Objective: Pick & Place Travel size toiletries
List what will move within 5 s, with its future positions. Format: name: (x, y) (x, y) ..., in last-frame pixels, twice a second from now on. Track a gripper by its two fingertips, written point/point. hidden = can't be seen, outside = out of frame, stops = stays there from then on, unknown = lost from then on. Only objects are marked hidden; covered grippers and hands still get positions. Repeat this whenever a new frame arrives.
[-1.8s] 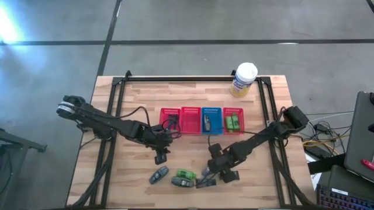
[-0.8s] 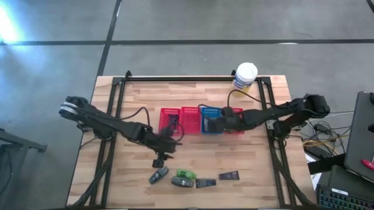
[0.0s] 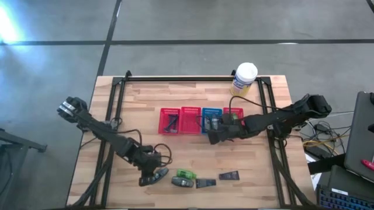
gray toiletry bottle: (159, 175) (159, 175) (159, 175) (159, 175) (159, 175) (160, 174) (165, 167) (175, 158) (182, 155) (184, 153) (185, 152)
robot's left gripper: (155, 170)/(155, 176) (158, 169)/(162, 181) (155, 171)/(161, 184) (158, 169)/(163, 181) (156, 170)/(161, 183) (157, 170)/(159, 176) (163, 163)/(166, 169) (175, 156)/(176, 164) (183, 150)/(184, 158) (186, 148)/(187, 155) (186, 147)/(187, 155)
robot's right gripper: (209, 133)/(219, 129) (211, 136)/(221, 130) (212, 137)/(223, 132) (212, 137)/(223, 131) (213, 137)/(224, 131) (213, 140)/(223, 134) (197, 149)/(205, 146) (189, 151)/(196, 150) (185, 150)/(192, 149) stops

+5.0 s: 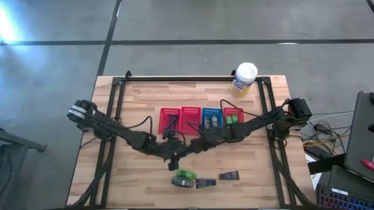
gray toiletry bottle: (185, 152) (196, 139) (215, 124) (211, 120) stops
gray toiletry bottle: (182, 182) (182, 182) (182, 182) (182, 182) (182, 182) (184, 179) (187, 171) (190, 163) (197, 147) (203, 136) (204, 134)
robot's left gripper: (186, 147)/(187, 155) (175, 143)/(178, 157) (167, 133)/(170, 145) (167, 136)/(167, 149) (175, 156)/(172, 170) (181, 176)/(178, 190) (182, 176)/(180, 189) (182, 172)/(180, 180) (194, 138)/(193, 147) (202, 130)/(202, 138) (203, 130)/(204, 138)
robot's right gripper: (185, 150)/(189, 149) (194, 141)/(199, 139) (214, 125)/(220, 123) (206, 124)/(216, 120) (213, 130)/(225, 122) (219, 140)/(229, 132) (221, 143)/(231, 135) (224, 143)/(232, 137) (214, 136)/(217, 135) (209, 134)/(212, 134) (205, 133)/(208, 133)

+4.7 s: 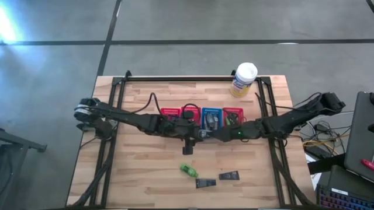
gray toiletry bottle: (204, 134) (205, 134) (206, 135) (207, 135) (205, 135) (199, 137) (192, 140) (197, 138) (195, 139) (202, 130) (208, 121)
robot's left gripper: (203, 130)/(203, 138) (204, 130)/(204, 139) (206, 132)/(207, 140) (206, 130)/(206, 138) (203, 133)/(203, 143) (206, 124)/(208, 135) (192, 143)/(191, 153) (190, 141)/(196, 149) (192, 143)/(195, 149) (199, 140)/(202, 146) (213, 119)/(218, 121)
robot's right gripper: (207, 134)/(211, 134) (205, 134)/(208, 134) (206, 135)/(208, 135) (206, 136)/(208, 136) (207, 135)/(209, 135) (210, 129)/(211, 129) (213, 144)/(216, 141) (211, 147)/(217, 139) (215, 145)/(223, 137) (219, 140)/(226, 134) (226, 131)/(234, 127)

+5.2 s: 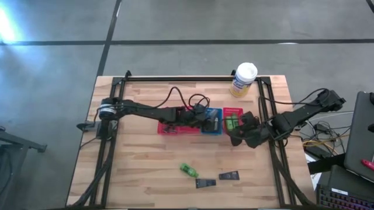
gray toiletry bottle: (210, 117) (218, 121) (222, 116) (222, 115) (222, 114) (222, 114) (223, 116) (220, 118) (217, 120) stops
robot's left gripper: (209, 120)/(214, 122) (216, 123)/(220, 127) (221, 118)/(225, 122) (221, 117)/(225, 120) (221, 116)/(225, 120) (222, 117)/(225, 121) (220, 117)/(225, 123) (197, 118)/(202, 128) (182, 114)/(188, 122) (183, 127)/(182, 138) (184, 160)/(176, 170)
robot's right gripper: (227, 133)/(235, 128) (226, 131)/(234, 127) (223, 118)/(230, 119) (219, 114)/(226, 115) (220, 113)/(225, 114) (219, 112)/(225, 114) (221, 112)/(225, 113) (218, 116)/(224, 116) (213, 118)/(219, 119) (211, 117)/(220, 119) (224, 139)/(235, 136)

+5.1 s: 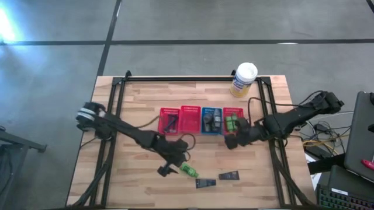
green toiletry bottle: (189, 170) (189, 170) (191, 170) (200, 160) (209, 150) (211, 148) (211, 148) (215, 142) (233, 124) (232, 123) (230, 123)
robot's left gripper: (186, 162)/(179, 172) (188, 165)/(183, 175) (189, 165)/(187, 170) (205, 153)/(204, 158) (209, 145)/(208, 150) (209, 145)/(208, 150) (209, 145)/(208, 150) (208, 140)/(207, 151) (194, 125)/(195, 137) (187, 123)/(186, 135) (187, 134)/(184, 145)
robot's right gripper: (225, 142)/(236, 138) (227, 148)/(238, 144) (223, 158)/(231, 156) (217, 152)/(224, 152) (216, 151)/(221, 151) (214, 149)/(218, 150) (215, 149)/(217, 149) (219, 140)/(221, 140) (237, 124)/(240, 124) (238, 119)/(243, 120) (237, 129)/(247, 127)

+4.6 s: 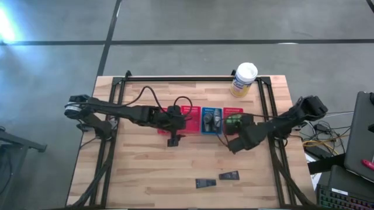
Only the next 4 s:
dark toiletry tube: (206, 183) (206, 183) (206, 183) (206, 183) (206, 183) (205, 183) (205, 178) (196, 157) (179, 138)
robot's left gripper: (186, 124)/(186, 135) (188, 138)/(186, 149) (196, 157)/(195, 168) (208, 169)/(207, 181) (207, 179)/(206, 191) (205, 179)/(205, 190) (204, 178)/(204, 181) (198, 158)/(198, 161) (174, 137)/(175, 139)
robot's right gripper: (238, 122)/(244, 122) (236, 131)/(247, 128) (240, 143)/(252, 137) (242, 146)/(252, 140) (243, 146)/(254, 139) (243, 146)/(253, 140) (236, 154)/(245, 150) (225, 159)/(230, 154) (206, 144)/(211, 139)

